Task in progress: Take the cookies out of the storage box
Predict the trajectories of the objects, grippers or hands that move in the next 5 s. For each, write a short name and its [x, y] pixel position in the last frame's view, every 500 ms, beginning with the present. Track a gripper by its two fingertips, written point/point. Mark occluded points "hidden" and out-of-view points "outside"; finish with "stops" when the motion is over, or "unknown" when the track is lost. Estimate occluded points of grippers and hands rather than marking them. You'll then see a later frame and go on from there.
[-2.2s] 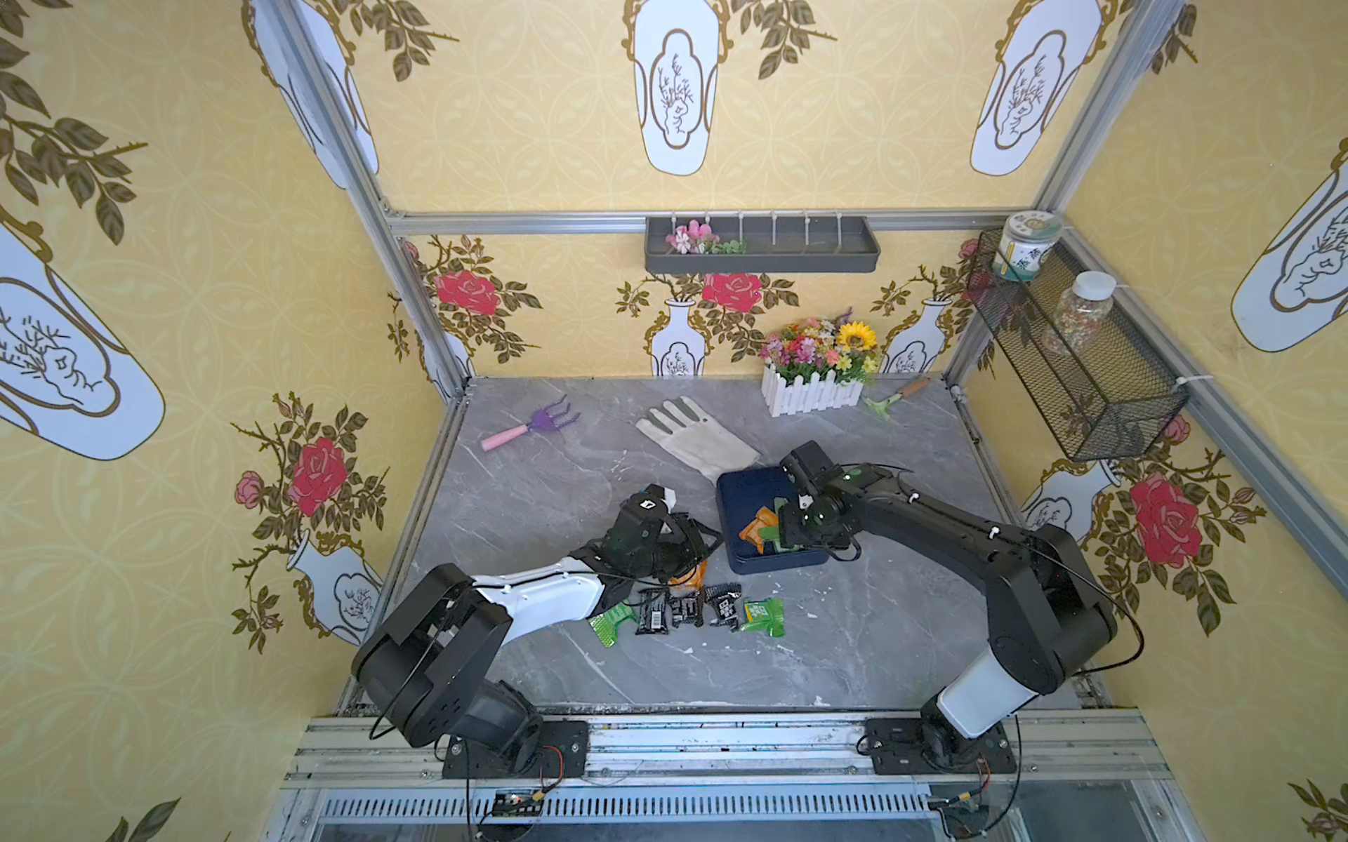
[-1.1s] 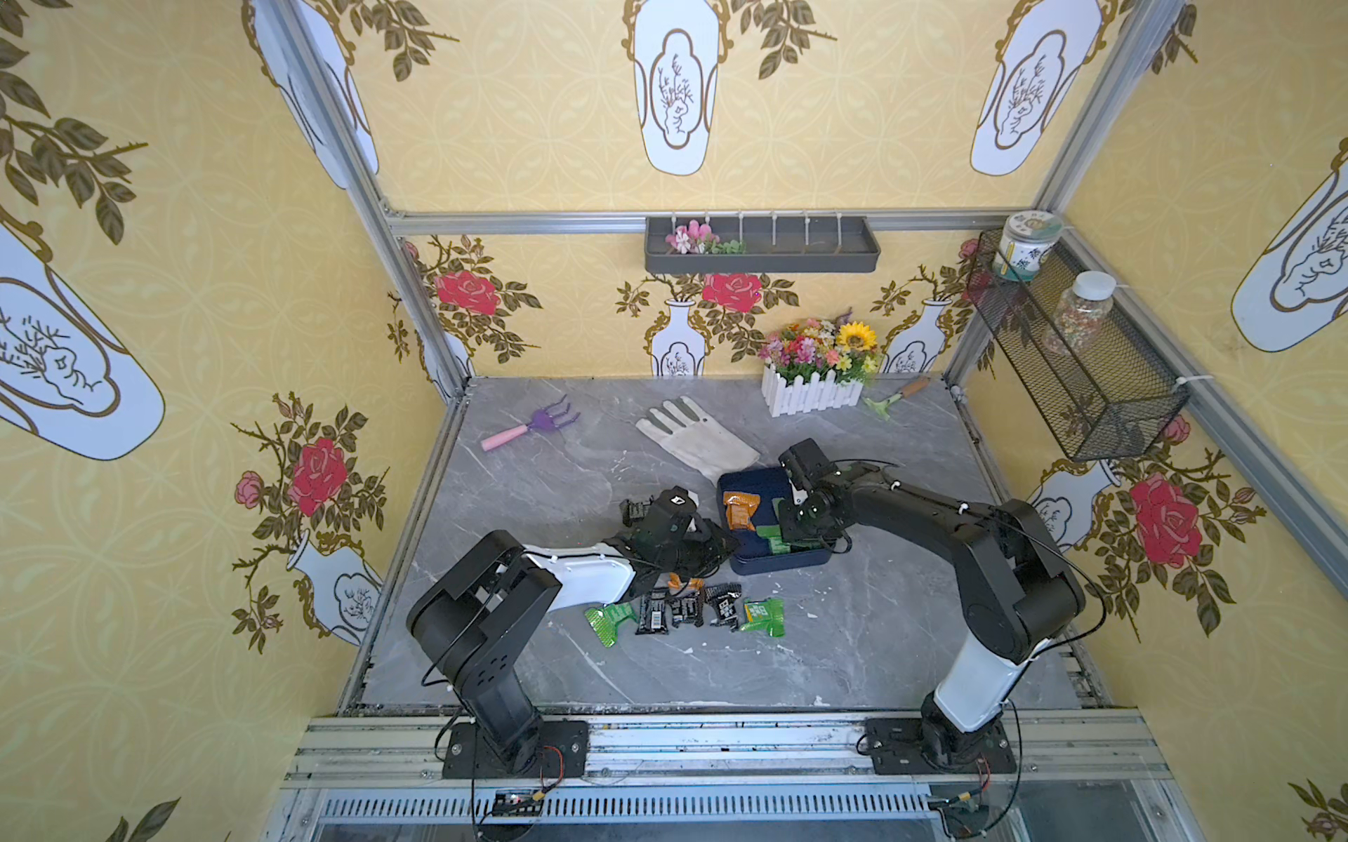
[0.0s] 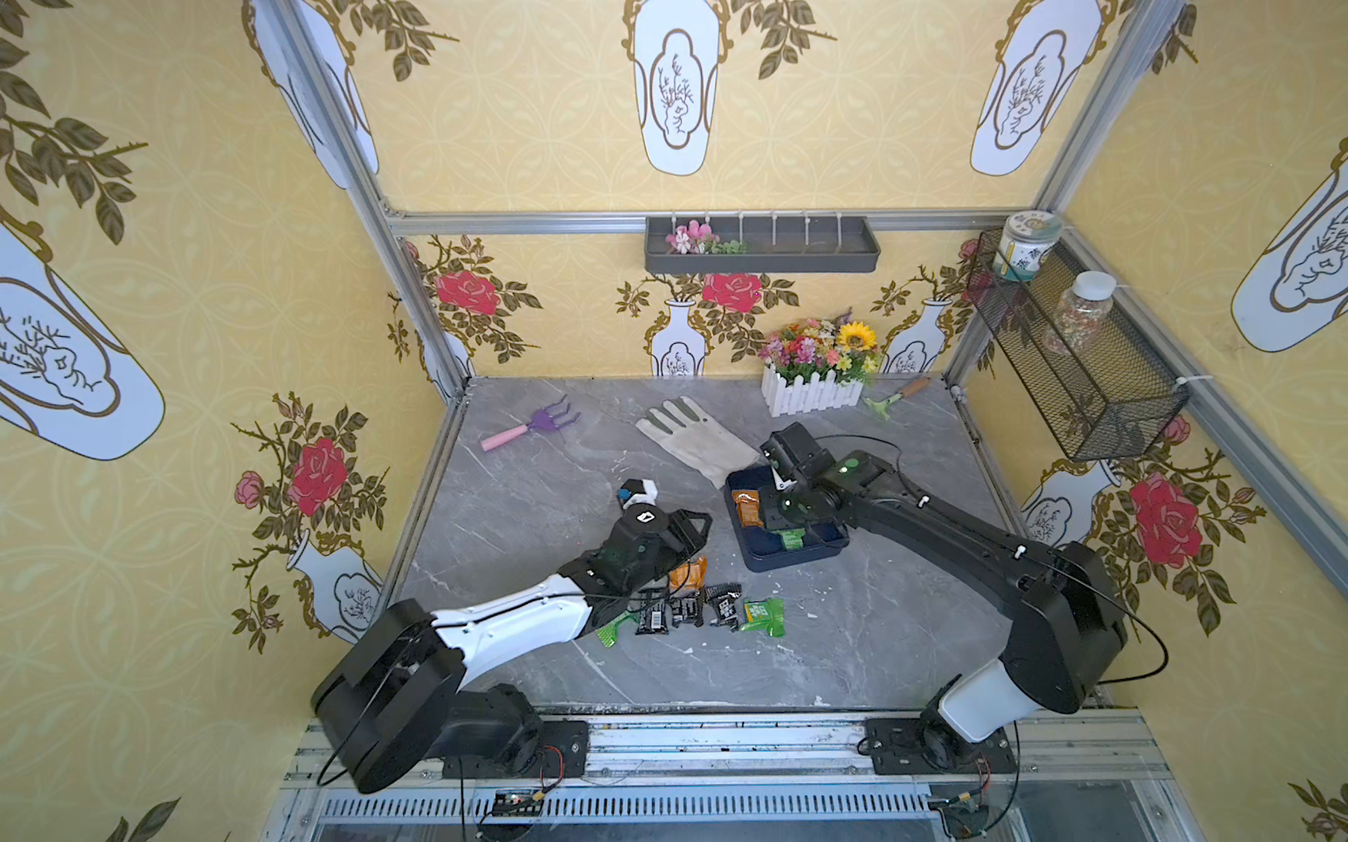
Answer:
green cookie packet: [781, 505] [748, 519] [714, 534] stops
left gripper: [710, 518]/[701, 543] [675, 529]/[673, 553] [640, 540]/[644, 563] [679, 530]/[676, 555] [727, 520]/[716, 545] [735, 532]/[725, 556] [735, 530]/[725, 556] [734, 529]/[723, 554] [732, 527]/[721, 551] [699, 526]/[692, 549] [662, 530]/[660, 553]
right gripper: [771, 509]/[784, 520] [733, 521]/[747, 531] [696, 532]/[710, 542] [717, 519]/[730, 535] [750, 501]/[758, 522] [748, 500]/[759, 519] [750, 503]/[762, 518] [757, 502]/[768, 513] [758, 496]/[769, 507] [729, 490]/[739, 502] [698, 491]/[708, 503]

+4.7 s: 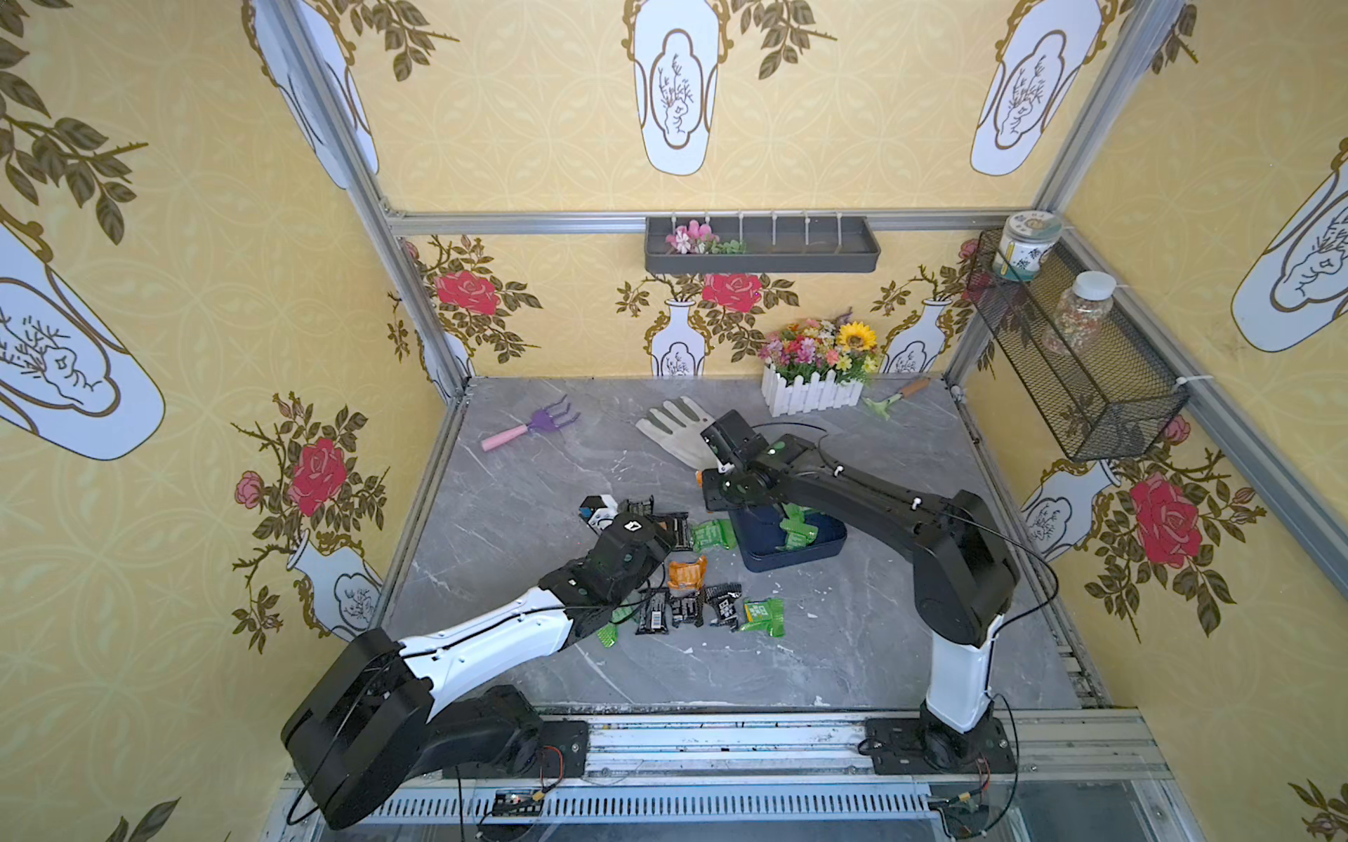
green cookie packet: [807, 505] [807, 505] [807, 505] [807, 505] [807, 505] [807, 505] [807, 505] [807, 505] [797, 487] [727, 496] [665, 510]
left gripper: [672, 526]/[668, 549] [654, 534]/[653, 557] [651, 531]/[649, 555] [695, 512]/[691, 535] [768, 499]/[760, 519] [795, 500]/[784, 517] [798, 502]/[789, 516] [798, 503]/[791, 514] [794, 483]/[787, 495] [724, 493]/[717, 507] [661, 507]/[655, 523]
right gripper: [706, 488]/[714, 501] [691, 493]/[704, 504] [680, 489]/[701, 498] [740, 475]/[756, 490] [812, 478]/[820, 498] [841, 483]/[843, 505] [847, 486]/[847, 509] [848, 486]/[848, 509] [850, 486]/[850, 509] [824, 495]/[829, 519] [800, 502]/[809, 527]

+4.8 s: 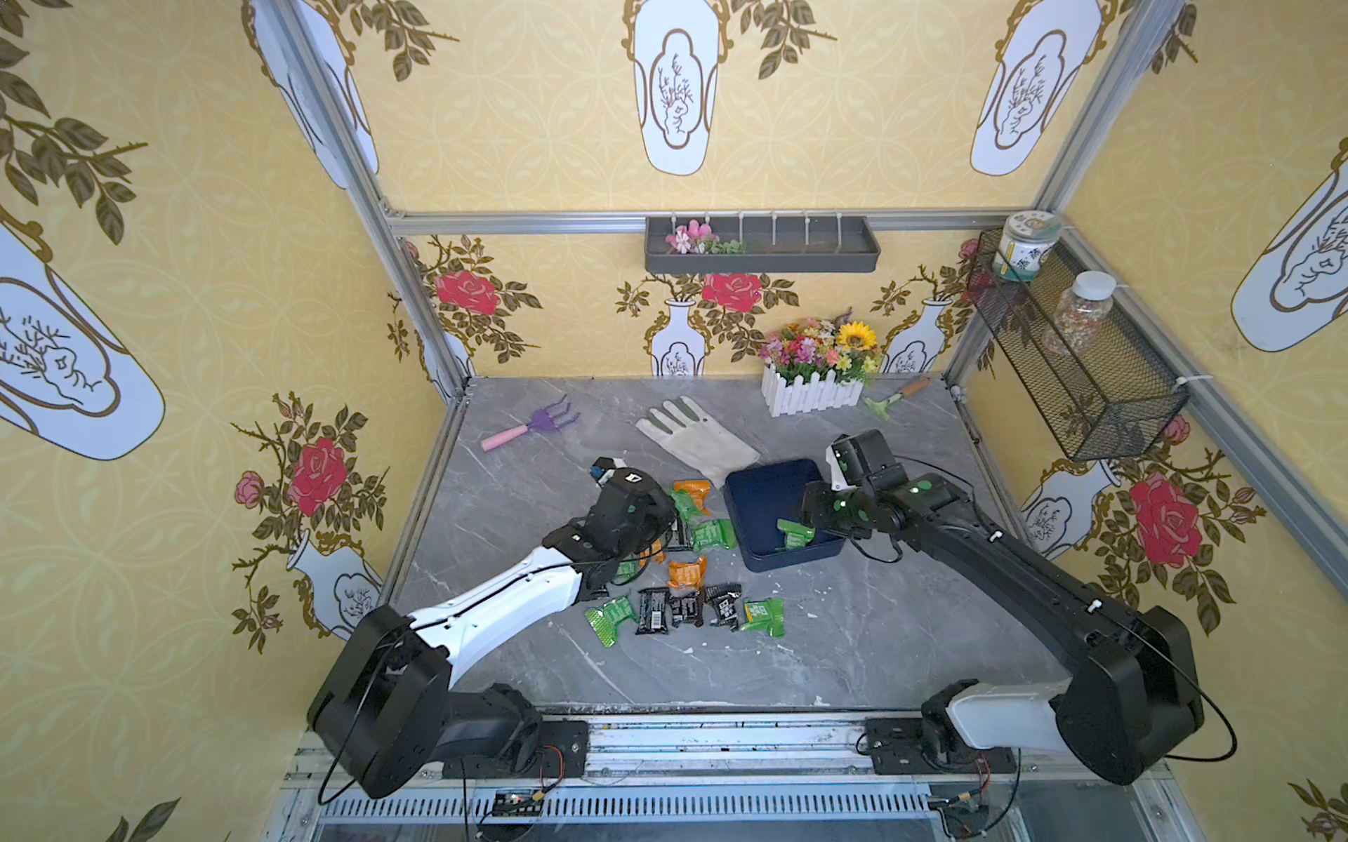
green cookie packet: [678, 507] [650, 513] [621, 519] [597, 524] stops
green cookie packet: [796, 533] [796, 533] [796, 533] [796, 533] [796, 533] [796, 533] [796, 533] [796, 534] [796, 527] [778, 520] [726, 551]
left gripper: [674, 505]/[668, 520] [647, 510]/[641, 526] [620, 514]/[615, 532] [601, 514]/[596, 535] [631, 501]/[626, 528] [717, 502]/[708, 527] [729, 514]/[717, 537] [732, 517]/[720, 540] [730, 515]/[719, 538] [701, 516]/[692, 539] [658, 529]/[654, 552]
right gripper: [805, 501]/[813, 526] [795, 502]/[804, 529] [785, 504]/[795, 531] [779, 504]/[789, 531] [785, 501]/[796, 526] [782, 511]/[802, 528] [778, 525]/[802, 534] [784, 529]/[802, 533] [786, 521]/[801, 523] [768, 514]/[783, 518] [711, 547]/[727, 547]

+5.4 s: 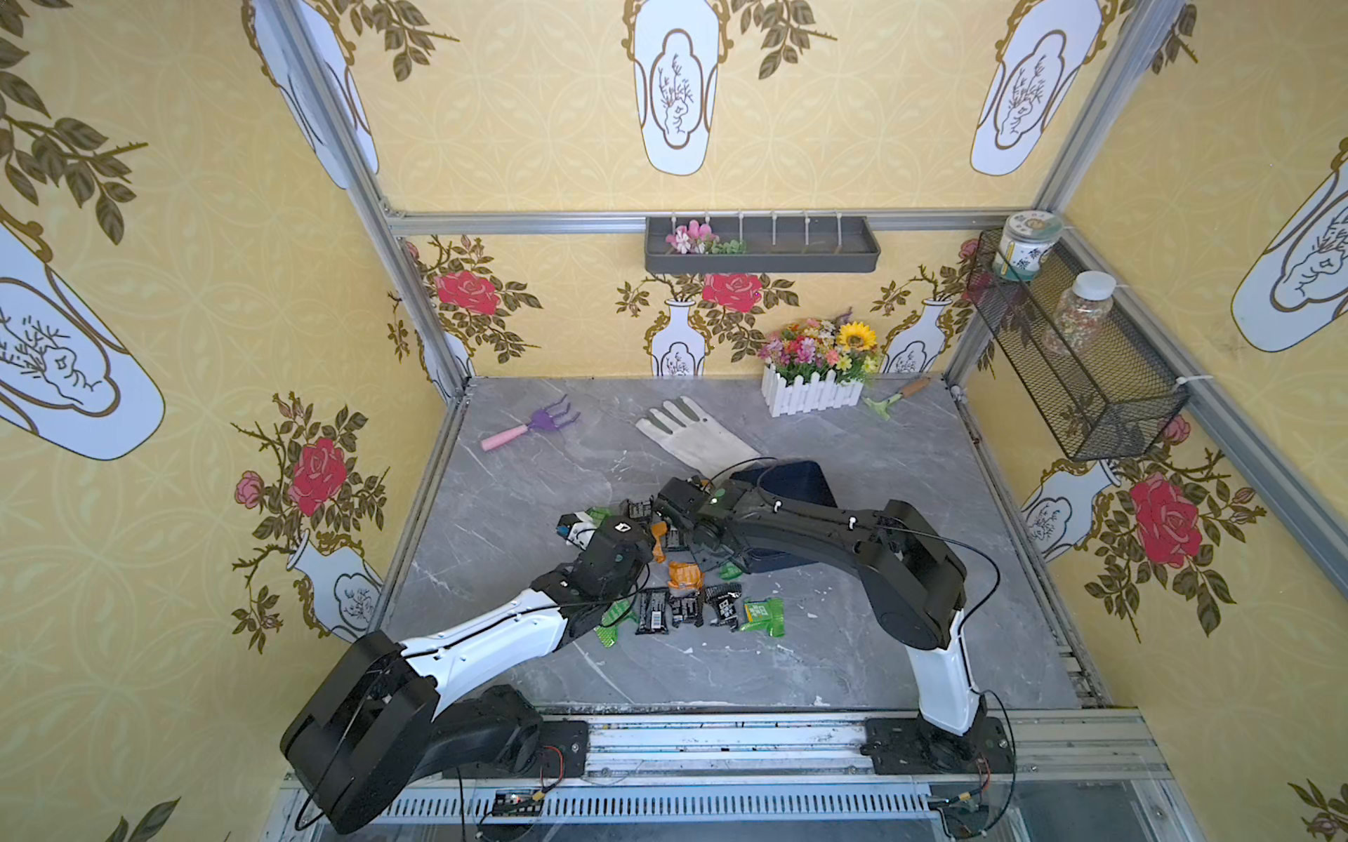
dark blue storage box: [788, 516] [788, 516] [788, 516] [790, 515] [801, 511] [809, 501] [809, 496] [817, 522] stops
left gripper: [651, 533]/[649, 556] [697, 514]/[691, 536] [735, 499]/[726, 519] [749, 494]/[737, 511] [765, 493]/[748, 508] [779, 499]/[760, 514] [799, 505]/[778, 524] [805, 499]/[785, 519] [741, 477]/[727, 501] [593, 469]/[549, 515] [534, 490]/[471, 541]
right gripper: [704, 560]/[729, 556] [770, 524]/[786, 535] [822, 499]/[831, 522] [831, 508]/[844, 526] [837, 510]/[851, 526] [843, 512]/[855, 524] [847, 512]/[860, 526] [852, 512]/[866, 528] [877, 505]/[883, 527] [880, 505]/[904, 521] [878, 507]/[929, 520]

